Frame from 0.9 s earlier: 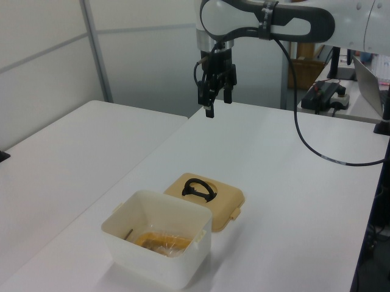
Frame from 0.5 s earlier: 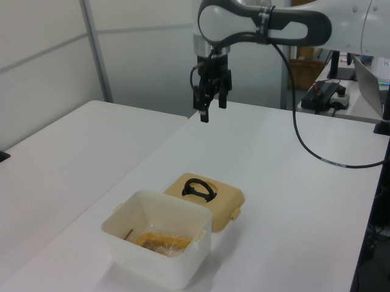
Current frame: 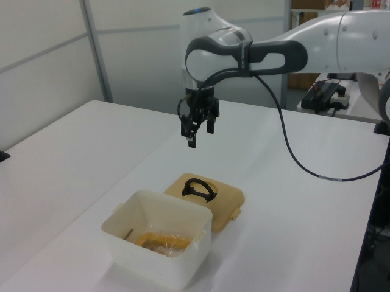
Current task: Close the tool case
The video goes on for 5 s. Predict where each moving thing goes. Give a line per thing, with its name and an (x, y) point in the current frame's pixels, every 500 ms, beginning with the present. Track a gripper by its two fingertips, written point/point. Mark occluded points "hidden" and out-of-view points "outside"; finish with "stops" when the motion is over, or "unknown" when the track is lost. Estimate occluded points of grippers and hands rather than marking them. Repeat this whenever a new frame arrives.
tan case lid with black handle: (203, 200) (203, 200) (203, 200) (203, 200) (201, 198) (204, 186) (210, 163) (201, 162) (181, 181) (172, 193) (166, 208)
gripper: (211, 133)/(194, 147) (202, 155)/(186, 169) (201, 171)/(185, 187) (201, 181)/(190, 192) (197, 187)/(195, 189) (199, 173)/(198, 175) (209, 145)/(207, 146) (198, 142)/(196, 144) (178, 160)/(175, 162) (169, 171)/(166, 173) (163, 184)/(161, 187)

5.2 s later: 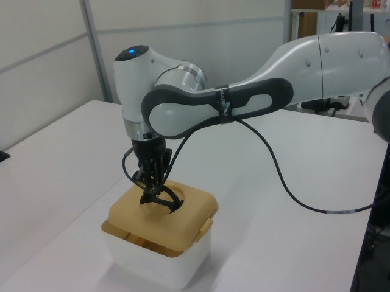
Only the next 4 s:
tan case lid with black handle: (163, 213) (160, 218) stops
gripper: (160, 190)/(157, 193) (155, 195)/(153, 198) (155, 196)/(147, 204) (159, 185)/(141, 205) (181, 155)/(160, 176) (216, 110)/(196, 127) (231, 101)/(212, 117) (235, 100)/(215, 116) (234, 98)/(214, 113)

